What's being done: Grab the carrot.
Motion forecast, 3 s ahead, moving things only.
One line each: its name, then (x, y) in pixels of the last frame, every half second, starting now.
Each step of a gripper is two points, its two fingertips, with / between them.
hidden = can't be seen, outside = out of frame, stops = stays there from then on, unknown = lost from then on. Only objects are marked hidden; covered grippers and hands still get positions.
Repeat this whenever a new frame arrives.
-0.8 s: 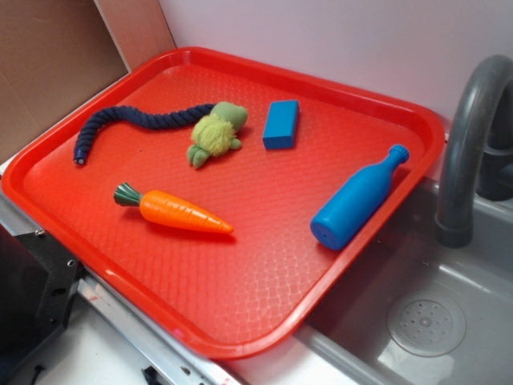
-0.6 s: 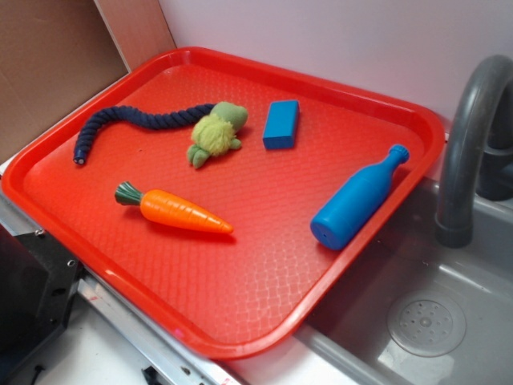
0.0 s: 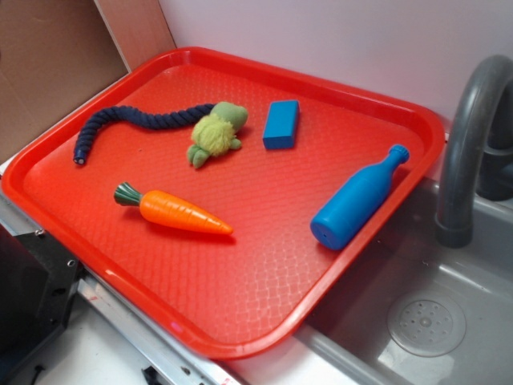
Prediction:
orange toy carrot: (172, 211) (172, 211) (172, 211) (172, 211) (172, 213) (167, 182) (163, 151)
robot's right gripper: outside/(2, 50) (102, 61)/(79, 108) (154, 117)/(117, 166) (177, 158)/(142, 206) (184, 199)/(154, 242) (181, 200)/(160, 236) (135, 109)/(137, 140)

